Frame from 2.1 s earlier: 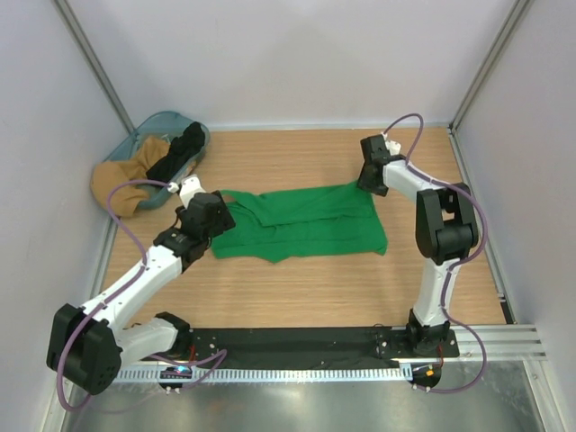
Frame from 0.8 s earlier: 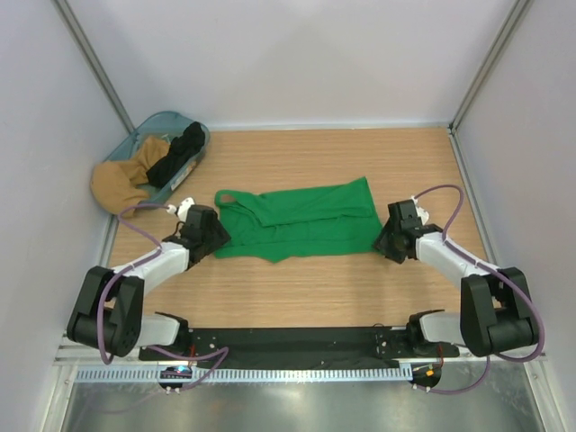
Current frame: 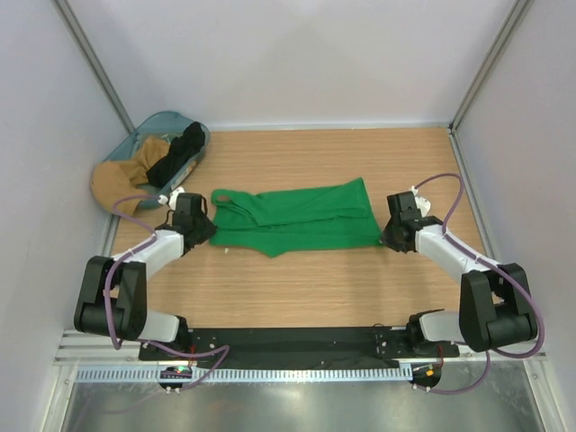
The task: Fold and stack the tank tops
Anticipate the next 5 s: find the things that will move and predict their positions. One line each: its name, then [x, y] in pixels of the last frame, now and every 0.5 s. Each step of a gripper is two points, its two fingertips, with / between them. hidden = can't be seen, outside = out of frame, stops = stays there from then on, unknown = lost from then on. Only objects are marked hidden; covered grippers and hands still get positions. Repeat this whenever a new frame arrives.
robot's left gripper: [211, 230]/[212, 230] [201, 237]/[218, 225] [245, 250]/[262, 243] [267, 254]/[279, 250] [274, 252]/[274, 251] [269, 252]/[269, 252] [262, 228]/[262, 227] [263, 216]/[264, 216] [243, 209]/[265, 204] [220, 227]/[243, 220] [203, 249]/[221, 238]
robot's right gripper: [387, 244]/[387, 244] [378, 253]/[380, 254] [379, 250]/[380, 251] [379, 250]/[380, 251] [380, 252]/[380, 252] [380, 245]/[380, 245] [375, 218]/[375, 218] [371, 200]/[372, 201] [368, 196]/[384, 202] [357, 211]/[367, 215] [358, 223]/[358, 223]

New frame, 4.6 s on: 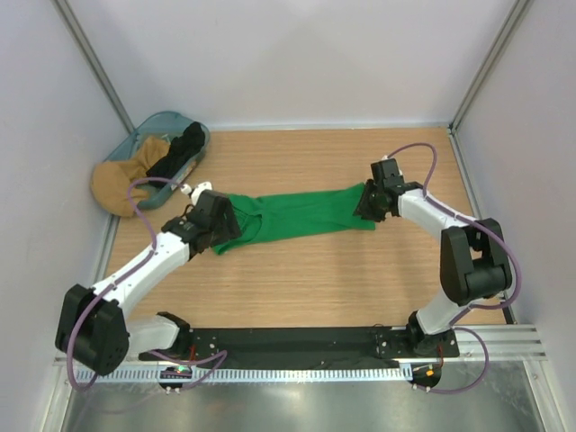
robot's left gripper: [214, 238]/[236, 230] [205, 250]/[222, 240] [219, 249]/[222, 247] [208, 237]/[208, 237] [192, 234]/[201, 221] [215, 224]/[232, 212] [262, 235]/[279, 228] [270, 218]/[276, 215] [264, 210]/[269, 207] [281, 196]/[286, 195] [285, 196]/[303, 195]
robot's right gripper: [355, 214]/[362, 217] [358, 222]/[358, 222] [359, 221]/[359, 221] [359, 220]/[359, 220] [359, 220]/[359, 220] [358, 220]/[358, 220] [360, 217]/[369, 220] [360, 194]/[377, 200] [363, 206]/[364, 206] [330, 266]/[332, 266] [315, 273]/[332, 272]

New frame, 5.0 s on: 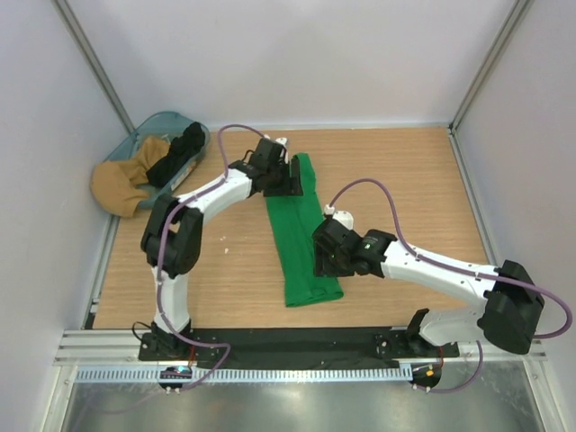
green tank top: [298, 226] [298, 226] [297, 232] [297, 232] [297, 234] [296, 226] [295, 217] [294, 209] [294, 203] [293, 196] [292, 193]
robot's left gripper: [284, 194]/[303, 193] [271, 239]/[290, 239] [264, 291]/[282, 290] [265, 307]/[283, 305] [289, 307]/[290, 307] [291, 304]/[292, 304] [282, 264]/[282, 264] [278, 225]/[279, 225] [277, 213]/[277, 213] [270, 195]/[274, 193] [256, 192]/[277, 183]
robot's right gripper: [316, 271]/[332, 270] [331, 274]/[340, 274] [324, 302]/[334, 301] [328, 304]/[340, 303] [330, 304]/[331, 304] [328, 295]/[328, 295] [322, 253]/[322, 253] [318, 218]/[318, 218] [320, 203]/[320, 203] [312, 181]/[315, 182] [317, 196]/[334, 198]

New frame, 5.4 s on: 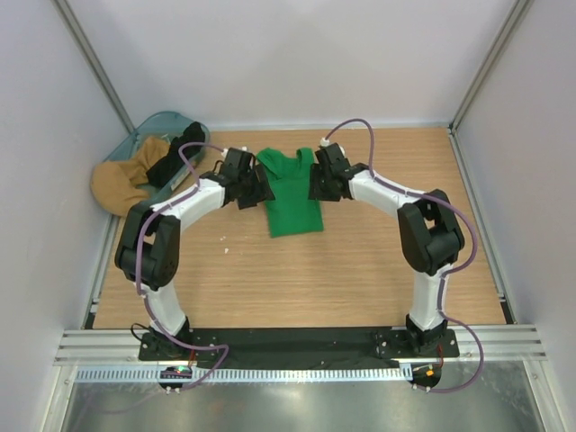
green tank top: [292, 193] [292, 193] [292, 193] [293, 191] [293, 189] [292, 188] [293, 189] [300, 199] [305, 227] [300, 234] [300, 235]
robot's left gripper: [258, 204]/[274, 198] [263, 202]/[275, 198] [269, 195]/[270, 195] [271, 191]/[271, 191] [261, 196]/[277, 192] [266, 212]/[282, 209] [269, 225]/[277, 223] [277, 235]/[278, 235] [283, 268]/[284, 268] [265, 279]/[280, 278] [289, 275]/[292, 275]
robot's right gripper: [310, 197]/[322, 198] [304, 189]/[312, 190] [311, 189]/[311, 189] [316, 179]/[316, 179] [314, 189]/[327, 190] [316, 208]/[330, 209] [313, 220]/[320, 221] [325, 237]/[325, 237] [340, 255]/[349, 256] [316, 249]/[316, 249] [291, 250]/[291, 250]

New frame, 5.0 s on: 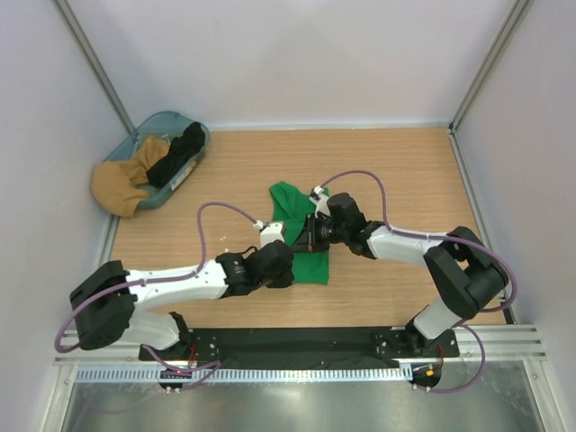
robot's left gripper: [290, 276]/[293, 276] [298, 273]/[298, 273] [305, 273]/[305, 272] [296, 286]/[297, 286] [280, 293]/[281, 293] [283, 295]/[284, 295] [284, 296]/[285, 296] [293, 299]/[293, 299] [276, 288]/[295, 287] [263, 278]/[276, 269] [275, 267]/[283, 257]
robot's right gripper: [290, 250]/[290, 250] [284, 255]/[284, 255] [283, 231]/[283, 231] [283, 213]/[283, 213] [289, 206]/[297, 206] [285, 200]/[297, 197] [290, 202]/[298, 200] [302, 184]/[304, 184] stops

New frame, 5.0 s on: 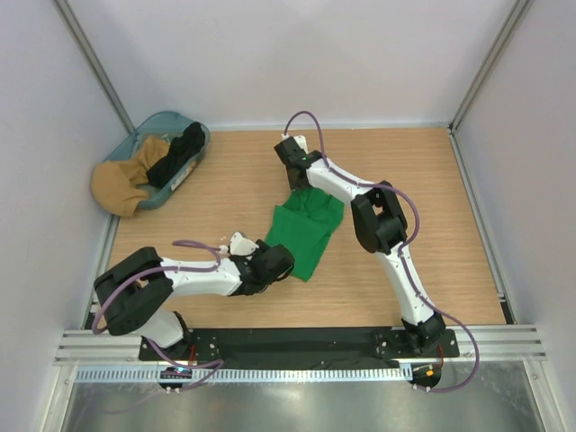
robot's left gripper: [276, 266]/[283, 257] [282, 267]/[282, 267] [286, 274]/[287, 274] [285, 285]/[301, 270] [258, 285]/[278, 271] [258, 267]/[276, 261] [268, 267]/[279, 264] [281, 264]/[281, 264] [285, 274]/[286, 274] [278, 277]/[287, 276] [276, 280]/[285, 280]
robot's right gripper: [301, 187]/[302, 187] [302, 177]/[304, 177] [300, 180]/[307, 179] [294, 166]/[311, 163] [331, 209]/[349, 209] [323, 234]/[341, 237] [330, 240]/[330, 240] [325, 226]/[330, 227] [332, 245]/[345, 246] [329, 271]/[338, 271] [334, 278]/[334, 278]

